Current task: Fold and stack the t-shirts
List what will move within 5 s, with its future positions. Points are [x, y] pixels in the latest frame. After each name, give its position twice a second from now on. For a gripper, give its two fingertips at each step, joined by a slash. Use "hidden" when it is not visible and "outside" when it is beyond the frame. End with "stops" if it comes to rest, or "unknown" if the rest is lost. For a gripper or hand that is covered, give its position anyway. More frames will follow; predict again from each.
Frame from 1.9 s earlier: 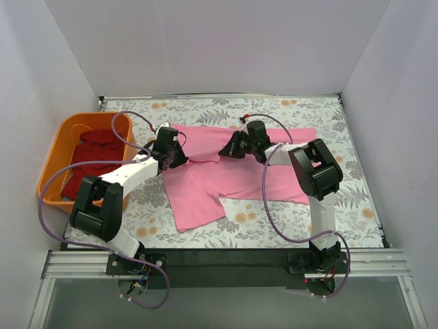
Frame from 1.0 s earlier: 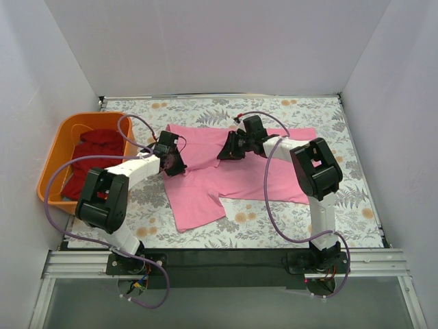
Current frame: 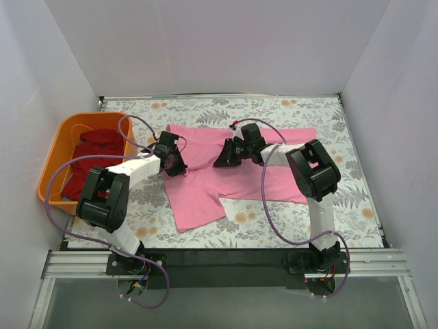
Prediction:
robot's left gripper: [184, 172]/[186, 171] [181, 164]/[183, 163] [183, 169]/[186, 167] [178, 176]/[185, 173] [164, 143]/[180, 134] [170, 139]/[179, 135] [167, 131]/[172, 129] [163, 134]/[181, 124] [175, 169]/[194, 161] [179, 164]/[196, 156] [182, 159]/[196, 153]
robot's right gripper: [214, 164]/[216, 165] [217, 163]/[217, 164] [219, 166]/[220, 167] [220, 168]/[223, 169] [270, 132]/[281, 136] [302, 133]/[311, 137] [306, 131]/[314, 136] [294, 126]/[304, 131] [235, 147]/[243, 149] [221, 154]/[229, 157] [219, 152]/[226, 155]

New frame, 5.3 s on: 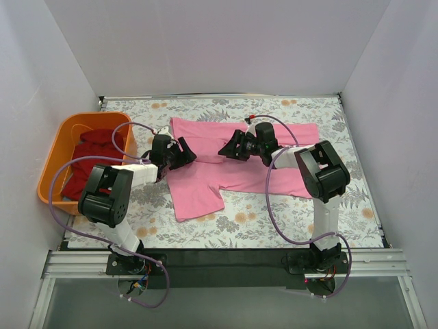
robot's left gripper: [185, 161]/[196, 156] [188, 160]/[194, 157] [187, 162]/[194, 159] [186, 165]/[193, 162] [188, 163]/[190, 162] [187, 164]/[189, 163] [185, 167]/[187, 166] [179, 174]/[191, 167] [181, 162]/[188, 157] [183, 169]/[188, 166] [160, 169]/[174, 160]
robot's right gripper: [219, 153]/[226, 155] [218, 157]/[224, 159] [219, 159]/[222, 160] [219, 160]/[222, 161] [221, 160]/[221, 160] [222, 158]/[223, 158] [223, 156]/[224, 156] [226, 157]/[229, 158] [216, 149]/[219, 149] [220, 159]/[223, 159] [251, 150]/[259, 150]

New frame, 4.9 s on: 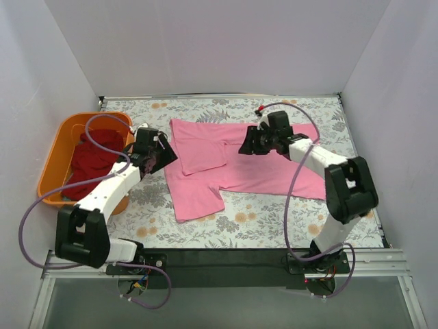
pink t-shirt: [238, 163] [238, 163] [238, 163] [238, 163] [238, 163] [239, 164] [238, 166] [234, 172] [234, 168] [234, 164] [234, 161]
robot's left gripper: [163, 165]/[176, 157] [160, 184]/[172, 177] [164, 183]/[173, 178] [169, 181]/[174, 179] [171, 181]/[173, 180] [171, 181]/[173, 180] [168, 188]/[170, 187] [160, 185]/[162, 184] [163, 180]/[165, 179] [166, 172]/[168, 171] [167, 166]/[169, 165]
robot's right gripper: [239, 151]/[247, 151] [290, 173]/[311, 179] [302, 181]/[327, 189] [311, 190]/[331, 199] [314, 194]/[327, 202] [317, 193]/[324, 197] [320, 197]/[321, 198] [322, 190]/[323, 191] [320, 169]/[320, 170] [318, 164]/[319, 164] [318, 157]/[319, 158]

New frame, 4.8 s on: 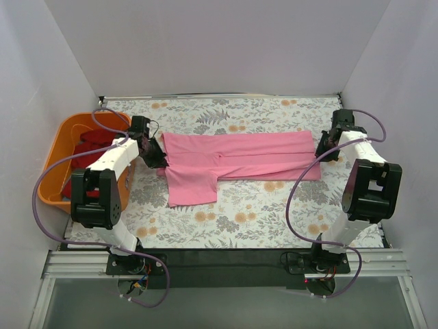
robot's left gripper: [167, 166]/[169, 165] [169, 166]/[170, 165] [169, 165]/[171, 164] [168, 162]/[170, 161] [168, 159]/[172, 156] [163, 153]/[180, 142] [169, 200]/[186, 191] [174, 202]/[185, 196] [178, 199]/[183, 197] [177, 195]/[179, 194] [171, 196]/[182, 190]
robot's right gripper: [318, 160]/[319, 161] [316, 159]/[317, 160] [315, 159]/[316, 160] [316, 152]/[317, 152] [311, 152]/[318, 155] [289, 141]/[302, 143] [232, 180]/[239, 178] [218, 188]/[225, 187] [217, 187]/[220, 187] [217, 184]/[218, 184] [217, 184]/[218, 184]

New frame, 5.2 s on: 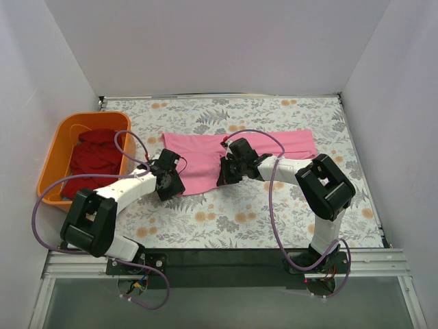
robot's left gripper: [171, 198]/[181, 192] [176, 195]/[177, 194] [180, 157]/[182, 156] [180, 138]/[182, 137] [180, 133]/[182, 133] [185, 125]/[187, 124] [185, 138]/[187, 137] [182, 154]/[184, 153] [180, 155]/[183, 153] [178, 147]/[192, 140] [167, 171]/[183, 167]
robot's right gripper: [217, 184]/[218, 184] [217, 184]/[218, 184] [214, 154]/[215, 154] [219, 140]/[219, 140] [220, 137]/[220, 137] [223, 143]/[223, 143] [224, 145]/[224, 145] [224, 145]/[224, 145] [224, 146]/[228, 146] [254, 137]/[262, 136] [281, 159]/[288, 160]

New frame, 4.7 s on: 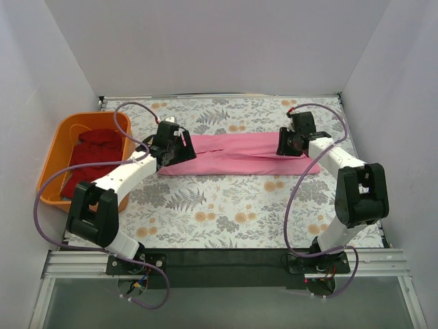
robot's left gripper: [180, 159]/[195, 154] [163, 173]/[179, 169] [160, 175]/[176, 170] [169, 168]/[182, 162] [170, 168]/[174, 165] [169, 172]/[172, 169] [169, 171]/[172, 169] [166, 177]/[172, 171] [169, 159]/[179, 151] [169, 160]/[179, 152] [172, 134]/[177, 131]
robot's right gripper: [276, 153]/[284, 153] [281, 162]/[287, 163] [283, 144]/[290, 144] [262, 150]/[267, 152] [230, 164]/[234, 165] [252, 166]/[255, 168] [301, 167]/[303, 170] [316, 159]/[320, 162] [297, 145]/[301, 147] [304, 143]/[308, 146] [294, 124]/[297, 127]

